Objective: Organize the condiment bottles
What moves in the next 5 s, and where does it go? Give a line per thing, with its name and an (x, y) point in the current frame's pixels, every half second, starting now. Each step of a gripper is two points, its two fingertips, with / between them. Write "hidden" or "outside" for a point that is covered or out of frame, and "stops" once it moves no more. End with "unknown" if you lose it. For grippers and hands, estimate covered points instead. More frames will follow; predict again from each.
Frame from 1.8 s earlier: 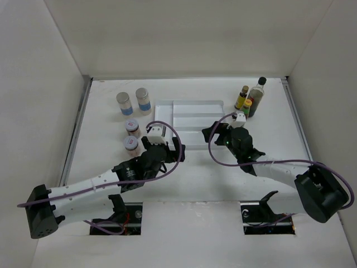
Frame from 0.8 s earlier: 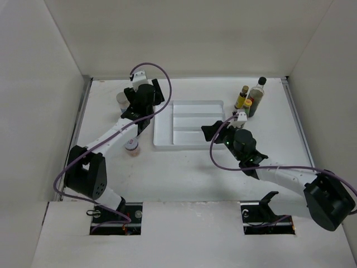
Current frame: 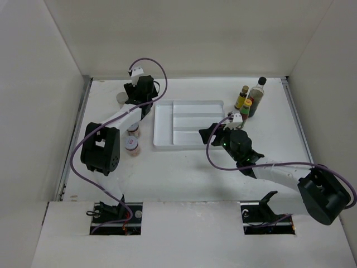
short pinkish spice jar with white lid: (132, 146) (132, 146) (132, 146) (132, 146) hidden hidden hidden hidden hidden hidden (165, 121)
robot's left gripper: (135, 95)/(149, 91) (135, 92)/(146, 89) (150, 86)/(162, 83) (154, 95)/(170, 92) (140, 110)/(160, 106) (119, 142)/(138, 134) (124, 144)/(136, 139) (140, 129)/(153, 126) (159, 117)/(171, 116) (156, 118)/(172, 115) (125, 118)/(143, 110)

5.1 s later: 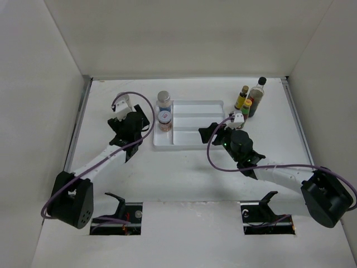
tall blue-label shaker with silver lid: (125, 106) (125, 106) (125, 106) (125, 106) (125, 106) (125, 106) (125, 106) hidden hidden hidden (169, 80)
robot's left gripper: (123, 125)/(140, 116) (126, 128)/(137, 123) (127, 120)/(140, 114) (178, 92)/(191, 90) (182, 99)/(194, 99) (178, 101)/(190, 100) (182, 94)/(200, 92) (130, 72)/(148, 62) (115, 104)/(131, 94) (117, 101)/(127, 94) (167, 67)/(180, 64)
robot's right gripper: (200, 128)/(215, 127) (199, 129)/(214, 128) (199, 130)/(214, 128) (200, 129)/(215, 128) (201, 128)/(216, 127) (201, 128)/(216, 127) (201, 128)/(216, 127) (201, 127)/(217, 126) (201, 129)/(216, 128) (201, 128)/(216, 127) (218, 123)/(226, 123)

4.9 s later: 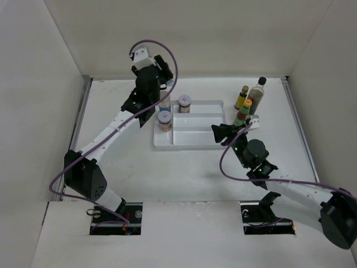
tall blue-label shaker with silver lid: (163, 76) (199, 96) (210, 100) stops
green-label sauce bottle with yellow cap: (243, 114) (243, 114) (243, 114) (243, 114) (243, 114) (243, 114) (243, 114) (243, 114) (243, 114) (224, 112) (198, 113)
robot's left gripper: (153, 69)/(165, 64) (203, 86)/(216, 86) (206, 87)/(218, 88) (204, 94)/(216, 95) (201, 91)/(220, 94) (162, 87)/(183, 87) (117, 142)/(133, 131) (120, 144)/(136, 134) (122, 143)/(138, 134) stops
robot's right gripper: (212, 125)/(220, 124) (237, 120)/(246, 122) (236, 121)/(245, 123) (235, 121)/(245, 123) (234, 121)/(245, 123) (235, 119)/(238, 120) (241, 100)/(258, 107) (240, 100)/(256, 105) (244, 105)/(252, 107) (204, 97)/(213, 97) (183, 102)/(190, 101)

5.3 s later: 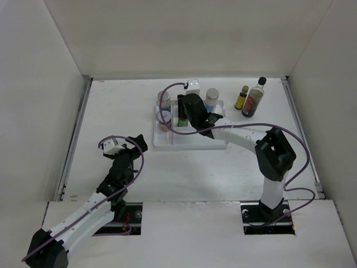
tall dark bottle with black cap: (254, 98) (254, 98) (254, 98) (254, 98) (239, 102) (223, 106) (215, 108) (211, 108) stops
robot's right gripper: (180, 105)/(188, 104) (188, 94)/(207, 93) (256, 78)/(274, 85) (256, 81)/(269, 85) (265, 89)/(273, 92) (224, 89)/(231, 90) (215, 95)/(222, 95) (211, 92)/(230, 92) (244, 82)/(262, 87) (242, 85)/(255, 89) (246, 94)/(251, 96)

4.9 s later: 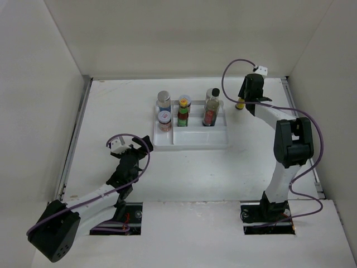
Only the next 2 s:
small yellow-label bottle: (242, 98) (233, 119) (201, 129) (194, 130) (194, 130)
robot's right gripper: (244, 91)/(250, 92) (233, 110)/(239, 111) (197, 121)/(203, 121) (187, 123)/(203, 120) (228, 109)/(246, 114)

